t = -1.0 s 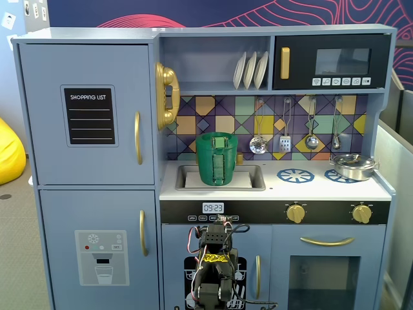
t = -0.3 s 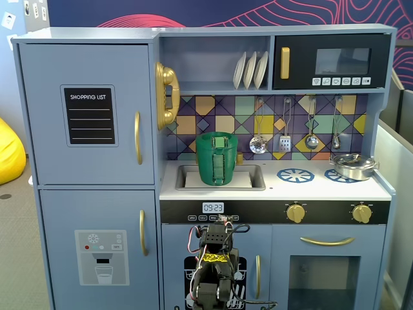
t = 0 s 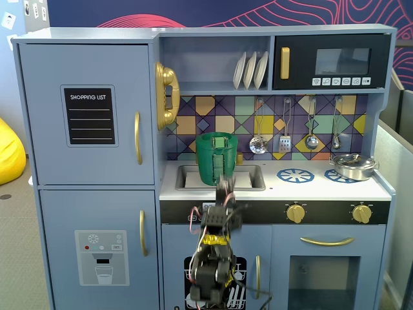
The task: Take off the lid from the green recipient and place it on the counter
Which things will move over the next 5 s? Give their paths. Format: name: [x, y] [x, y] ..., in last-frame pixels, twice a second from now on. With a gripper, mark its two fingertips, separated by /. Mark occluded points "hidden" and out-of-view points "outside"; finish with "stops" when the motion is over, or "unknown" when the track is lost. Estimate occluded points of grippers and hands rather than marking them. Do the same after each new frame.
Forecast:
green lid: [217, 140] [217, 140] [217, 140] [217, 140] [217, 140] [222, 142] [250, 151] [277, 160] [294, 169] [294, 176] [294, 179]
black robot gripper: [228, 205]/[223, 205] [228, 152]/[213, 151] [228, 143]/[208, 144] [226, 142]/[210, 143] [224, 141]/[212, 142] [228, 142]/[219, 143] [252, 152]/[244, 152] [276, 162]/[269, 161] [292, 171]/[282, 168] [294, 178]/[278, 175] [262, 174]/[247, 170]

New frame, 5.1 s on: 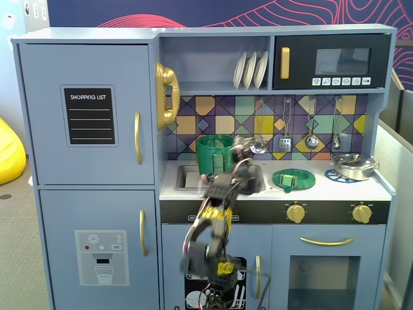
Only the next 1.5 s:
black robot gripper: [252, 172]/[237, 167] [222, 215]/[216, 215] [221, 234]/[216, 234] [219, 240]/[215, 240]

